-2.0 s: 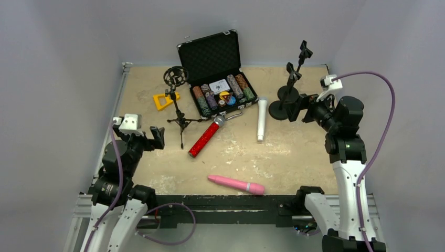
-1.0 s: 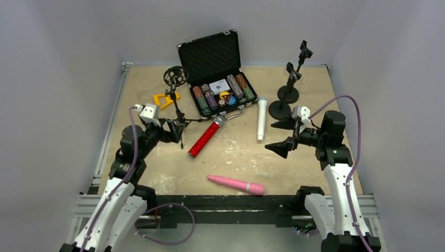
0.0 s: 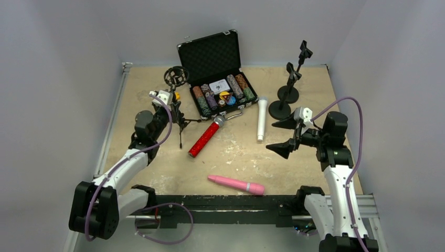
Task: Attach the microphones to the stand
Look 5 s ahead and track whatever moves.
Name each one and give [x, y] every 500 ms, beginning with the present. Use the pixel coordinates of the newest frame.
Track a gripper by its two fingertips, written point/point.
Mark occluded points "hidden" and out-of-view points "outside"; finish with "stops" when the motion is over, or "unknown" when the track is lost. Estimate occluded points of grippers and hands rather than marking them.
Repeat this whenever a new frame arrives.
black tripod stand with ring mount: [179, 105] [167, 99] [178, 115] [201, 127] [210, 124] [218, 119] [223, 116] [235, 113] [242, 120] [240, 123] [240, 123]
robot's left gripper: [177, 100]/[179, 101] [164, 98]/[166, 99] [175, 117]/[177, 118] [198, 126]/[199, 128] [209, 123]/[210, 125] [218, 116]/[219, 118] [223, 113]/[224, 115] [241, 111]/[241, 113] [245, 118]/[246, 120] [236, 120]/[241, 131] [221, 117]/[230, 136]

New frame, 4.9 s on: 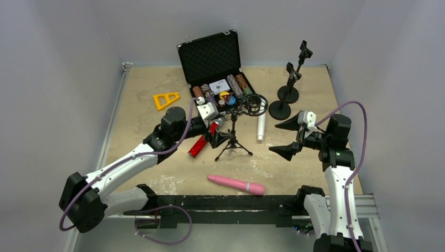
red glitter microphone: [207, 136] [207, 136] [207, 136] [207, 137] [206, 136] [194, 128] [188, 126] [196, 119] [215, 105] [242, 95] [265, 91]
robot's left gripper: [223, 116]/[233, 135] [193, 126]/[209, 139] [188, 141]/[205, 149] [195, 142]/[208, 147] [199, 146]/[206, 148] [188, 138]/[196, 140] [184, 137]/[190, 142] [194, 130]/[199, 137] [211, 117]/[215, 124] [236, 106]/[240, 113] [262, 103]/[267, 111]
robot's right gripper: [269, 147]/[275, 125] [270, 146]/[276, 125] [270, 145]/[277, 125] [270, 145]/[277, 125] [270, 146]/[277, 125] [273, 144]/[281, 125] [281, 143]/[291, 123] [282, 144]/[291, 121] [277, 141]/[282, 114] [276, 123]/[279, 96] [271, 105]/[272, 86]

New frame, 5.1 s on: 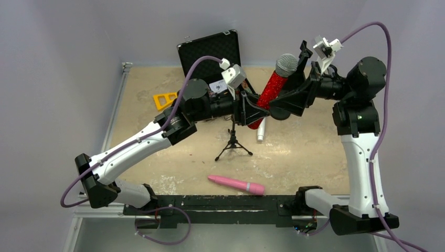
red glitter microphone: [272, 90] [275, 95] [273, 78] [263, 70] [265, 76] [265, 79] [264, 80] [263, 81] [265, 82] [265, 85] [267, 91]
robot's left gripper: [266, 104]/[270, 112] [270, 108]/[274, 116] [205, 115]/[218, 135] [196, 143]/[209, 158] [200, 139]/[214, 154] [214, 130]/[227, 145] [228, 120]/[238, 131] [235, 120]/[239, 124] stops
robot's right gripper: [269, 101]/[269, 84] [266, 91]/[266, 84] [263, 75]/[265, 67] [253, 67]/[257, 61] [255, 73]/[259, 66] [254, 78]/[258, 70] [253, 79]/[256, 71] [252, 80]/[256, 73] [256, 77]/[262, 72] [253, 80]/[259, 76] [260, 86]/[264, 81]

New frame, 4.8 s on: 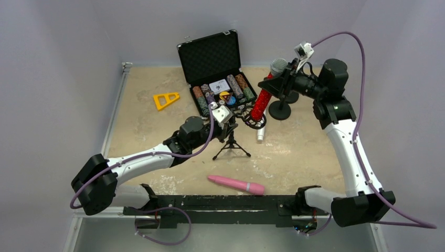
black tripod stand with ring mount: [238, 130] [237, 130] [237, 130] [238, 130] [233, 135] [218, 137] [195, 133] [174, 121] [160, 111] [155, 102] [154, 98]
red glitter microphone: [268, 89] [267, 94] [258, 109] [256, 111] [251, 117] [235, 118] [209, 106] [179, 90] [162, 78] [154, 69] [153, 65]
robot's left gripper: [236, 122]/[237, 123] [234, 122]/[236, 123] [235, 122]/[236, 123] [235, 122]/[236, 124] [232, 126]/[233, 128] [217, 131]/[218, 132] [190, 123]/[192, 124] [165, 112]/[167, 112] [151, 101]/[153, 101] [145, 92]/[147, 92] [145, 87]/[146, 87]
robot's right gripper: [259, 84]/[264, 80] [258, 91]/[262, 86] [249, 110]/[252, 103] [252, 111]/[258, 97] [271, 119]/[277, 96] [272, 133]/[279, 109] [268, 146]/[272, 127] [271, 148]/[276, 128] stops

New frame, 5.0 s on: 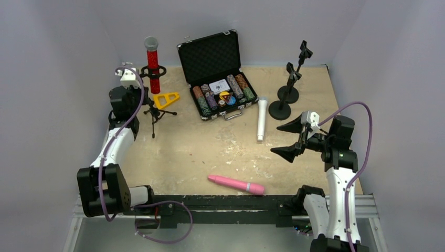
robot's left gripper: [145, 88]/[147, 88] [143, 94]/[149, 94] [133, 100]/[150, 98] [130, 111]/[152, 108] [154, 123]/[174, 127] [159, 123]/[177, 128] stops
robot's right gripper: [271, 148]/[277, 128] [271, 149]/[277, 128] [271, 150]/[277, 128] [271, 151]/[277, 130] [272, 151]/[279, 131] [277, 144]/[286, 125] [280, 137]/[292, 119] [282, 132]/[296, 115] [285, 127]/[300, 111] [287, 118]/[304, 106] [292, 93]/[310, 87]

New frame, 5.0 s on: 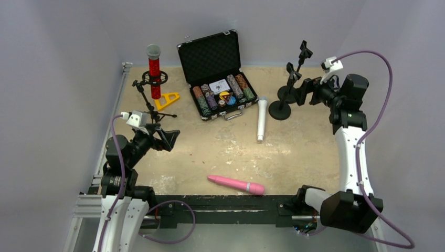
black round-base microphone stand: [284, 96] [284, 96] [284, 96] [284, 96] [287, 105] [268, 134] [247, 136] [244, 138] stops
robot's left gripper: [161, 124]/[179, 130] [161, 124]/[179, 130] [161, 124]/[179, 130] [161, 124]/[179, 130] [162, 125]/[180, 131] [163, 125]/[181, 131] [163, 124]/[181, 131] [165, 124]/[182, 132] [179, 126]/[191, 139] [203, 151]/[209, 167] [212, 164]/[217, 182]
robot's right gripper: [291, 91]/[309, 85] [283, 66]/[300, 62] [285, 67]/[294, 66] [289, 68]/[291, 68] [291, 80]/[294, 79] [268, 112]/[269, 109] [241, 118]/[241, 116] [242, 122]/[241, 111] [261, 140]/[261, 117] [263, 167]/[265, 144] [263, 164]/[266, 140]

